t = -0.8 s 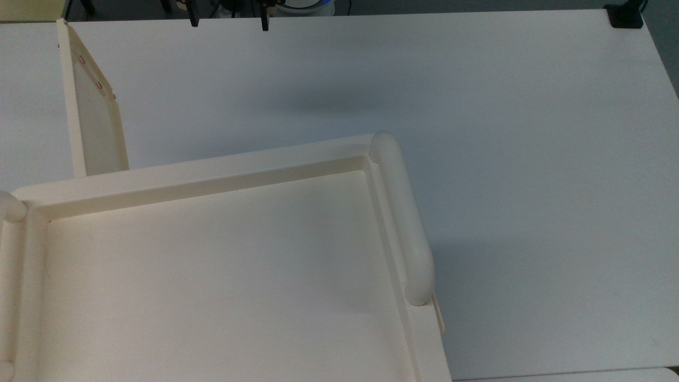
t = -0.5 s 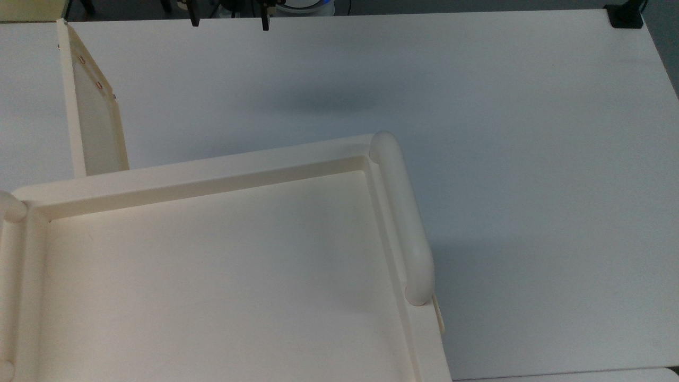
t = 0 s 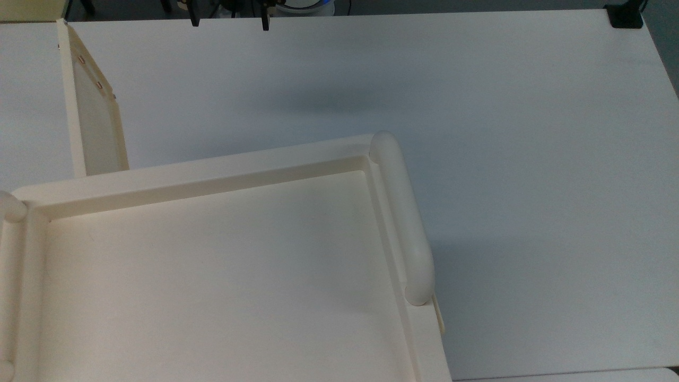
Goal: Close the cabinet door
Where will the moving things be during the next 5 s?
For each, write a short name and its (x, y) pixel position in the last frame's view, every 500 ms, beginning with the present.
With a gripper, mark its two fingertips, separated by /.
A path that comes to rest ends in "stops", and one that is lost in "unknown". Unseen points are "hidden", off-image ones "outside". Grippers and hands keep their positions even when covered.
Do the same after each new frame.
cream cabinet door: (97, 125) (97, 125) (97, 125) (97, 125) (97, 125) (97, 125) (97, 125) (97, 125) (122, 124) (189, 144) (219, 161)
black robot gripper: (195, 24)/(265, 29) (194, 21)/(264, 26) (189, 15)/(260, 15) (184, 10)/(256, 3) outside outside outside (21, 112)/(32, 106) (64, 129)/(73, 122) (131, 172)/(138, 163) (160, 198)/(166, 189)

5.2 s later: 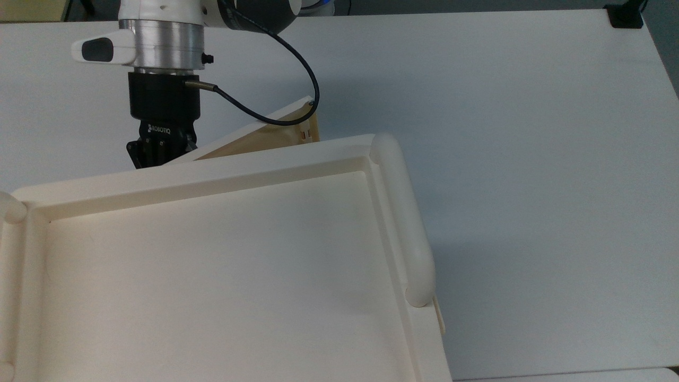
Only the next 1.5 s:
black robot gripper: (165, 205)/(172, 195) (202, 206)/(209, 196) (212, 187)/(218, 178) (235, 114)/(240, 108)

